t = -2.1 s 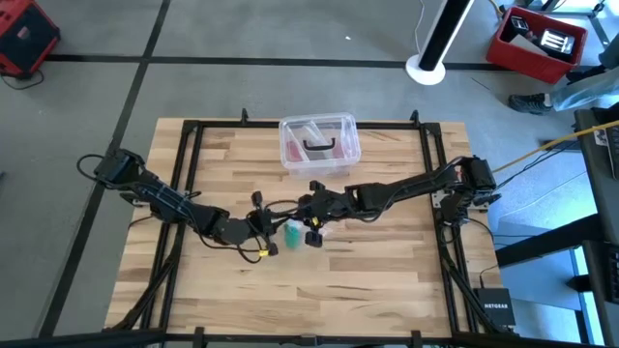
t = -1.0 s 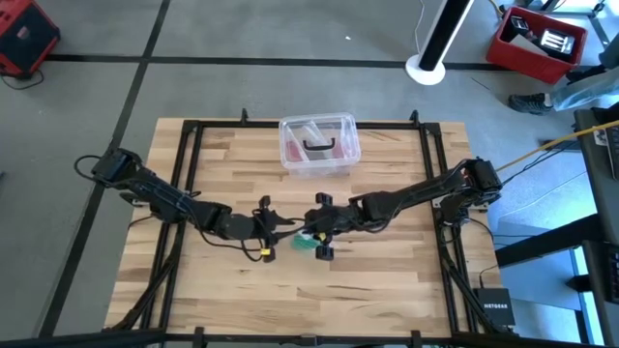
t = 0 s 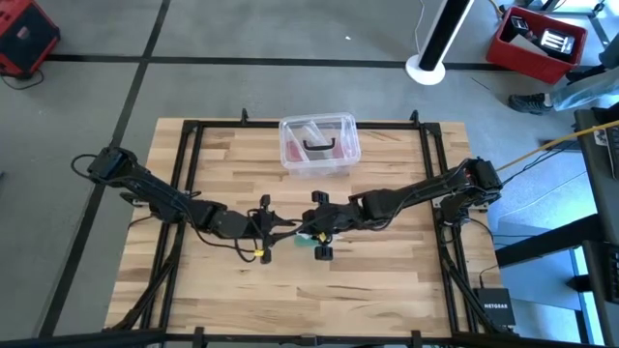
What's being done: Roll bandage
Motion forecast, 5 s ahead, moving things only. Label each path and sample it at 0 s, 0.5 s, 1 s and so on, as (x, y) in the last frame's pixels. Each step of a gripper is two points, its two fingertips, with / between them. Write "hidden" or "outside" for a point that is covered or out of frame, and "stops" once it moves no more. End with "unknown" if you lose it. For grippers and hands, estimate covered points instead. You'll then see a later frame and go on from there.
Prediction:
robot's left gripper: (295, 225)/(296, 233) (297, 227)/(297, 228) (296, 223)/(296, 223) (293, 220)/(293, 220) (294, 221)/(295, 229) (290, 222)/(290, 233) (292, 223)/(292, 231) (292, 226)/(292, 226) (287, 224)/(287, 224) (291, 222)/(291, 225) (300, 224)/(299, 236)
robot's right gripper: (300, 231)/(300, 228) (299, 230)/(299, 228) (306, 230)/(306, 228) (322, 230)/(322, 228) (304, 231)/(304, 229) (297, 230)/(297, 228) (297, 230)/(297, 228) (297, 230)/(297, 228) (316, 230)/(315, 228) (316, 230)/(315, 228) (307, 230)/(307, 228)

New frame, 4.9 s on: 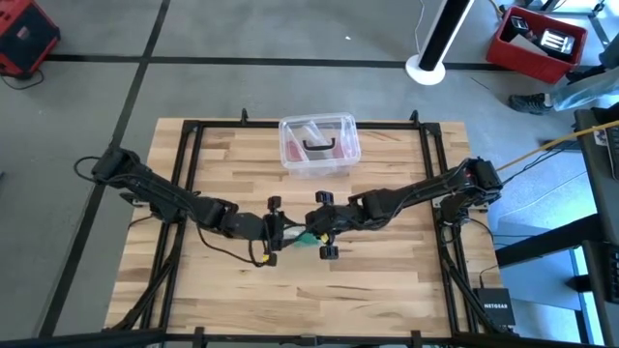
robot's left gripper: (300, 226)/(300, 237) (299, 225)/(299, 233) (299, 226)/(299, 226) (299, 226)/(299, 226) (298, 226)/(298, 226) (297, 225)/(297, 225) (299, 216)/(299, 222) (280, 180)/(282, 191) (271, 151)/(275, 159) (269, 139)/(274, 146) (270, 141)/(276, 148)
robot's right gripper: (307, 230)/(307, 228) (307, 230)/(307, 228) (305, 230)/(305, 227) (305, 230)/(305, 225) (310, 228)/(310, 226) (335, 230)/(335, 227) (341, 221)/(341, 213) (335, 179)/(337, 163) (351, 133)/(357, 124) (355, 142)/(361, 137) (353, 143)/(361, 139)

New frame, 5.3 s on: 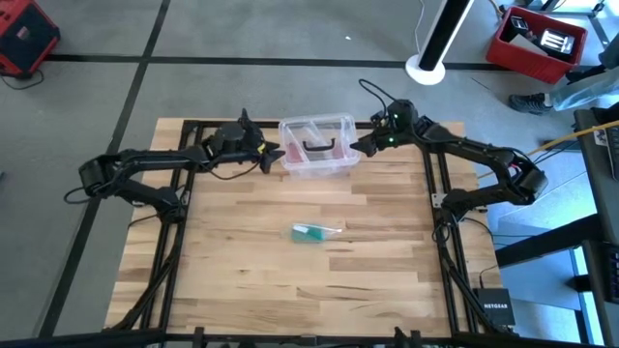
green bandage in clear bag: (310, 233) (310, 233) (310, 233) (310, 233) (310, 233) (310, 233) (310, 233) (310, 233) (310, 233) (310, 233) (320, 210)
clear lid with black handle: (318, 141) (318, 143) (317, 144) (316, 146) (337, 172) (358, 199) (368, 216) (378, 216) (384, 224) (389, 234) (391, 238)
clear plastic box: (319, 147) (326, 144) (333, 141) (339, 138) (343, 136) (347, 133) stops
robot's left gripper: (279, 147)/(284, 154) (280, 149)/(285, 155) (282, 151)/(286, 158) (283, 152)/(287, 160) (276, 154)/(278, 164) (268, 174)/(270, 185) (270, 182)/(272, 193) (271, 192)/(271, 204) (274, 199)/(275, 210) stops
robot's right gripper: (351, 146)/(358, 142) (351, 145)/(357, 140) (343, 148)/(347, 142) (338, 149)/(340, 147) (343, 160)/(343, 159) (382, 206)/(383, 205) (387, 228)/(387, 225) (396, 255)/(396, 239) (353, 255)/(355, 233) (322, 240)/(323, 224) (318, 220)/(318, 219)

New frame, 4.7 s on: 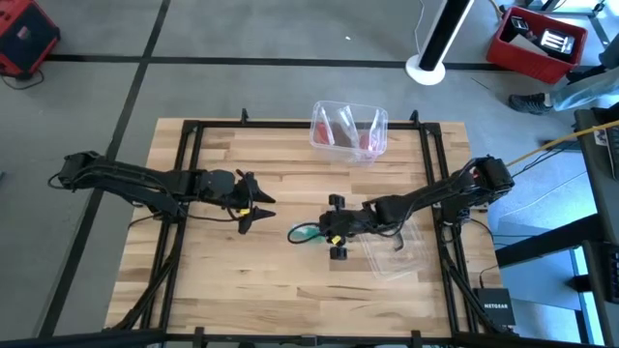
green bandage in clear bag: (310, 233) (327, 195) (343, 158) (360, 120) (363, 125) (361, 131) (356, 135) stops
robot's left gripper: (275, 203)/(275, 214) (274, 200)/(275, 211) (274, 197)/(276, 208) (276, 195)/(278, 206) (280, 194)/(281, 205) (285, 199)/(287, 210) (288, 204)/(290, 215) (288, 204)/(290, 215) (288, 204)/(290, 215) (290, 207)/(292, 219) (295, 213)/(296, 224)
robot's right gripper: (317, 235)/(317, 227) (324, 195)/(324, 195) (372, 107)/(372, 107) (368, 114)/(369, 114) (384, 119)/(384, 119) (369, 127)/(369, 127) (364, 136)/(364, 136) (363, 137)/(373, 133) (373, 130)/(385, 124) (371, 201)/(376, 187) (362, 252)/(368, 240)

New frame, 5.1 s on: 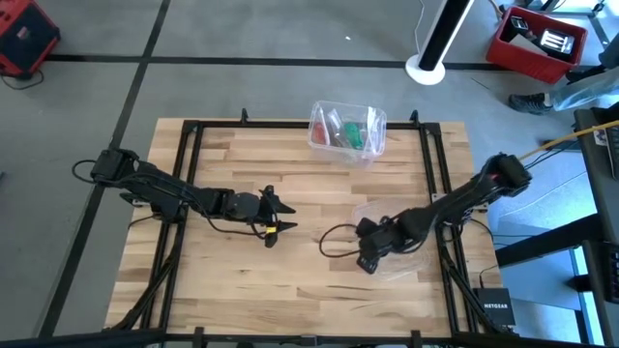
clear lid with black handle: (391, 238) (381, 231) (359, 229) (344, 240) (344, 247) (340, 244) (333, 240) (326, 247) (330, 205) (332, 197) (334, 189)
robot's left gripper: (295, 213)/(296, 224) (295, 213)/(296, 224) (297, 217)/(298, 230) (302, 237)/(298, 251) (304, 236)/(300, 249) (302, 242)/(299, 253) (303, 240)/(300, 251) (303, 243)/(303, 245) (306, 214)/(306, 215) (310, 208)/(310, 208) (314, 203)/(314, 204)
robot's right gripper: (362, 254)/(369, 244) (361, 252)/(364, 249) (355, 260)/(355, 260) (352, 271)/(352, 271) (347, 275)/(347, 275) (349, 267)/(349, 267) (344, 265)/(344, 265) (336, 264)/(336, 261) (362, 239)/(362, 227) (346, 231)/(349, 222) (331, 201)/(334, 195)

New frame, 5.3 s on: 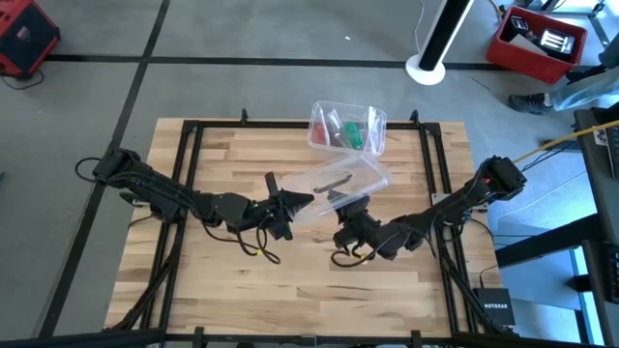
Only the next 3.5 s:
robot's right gripper: (329, 195)/(331, 190) (324, 187)/(325, 182) (322, 184)/(323, 179) (326, 199)/(327, 193) (326, 200)/(327, 195) (323, 183)/(324, 179) (319, 182)/(320, 177) (321, 185)/(322, 183)

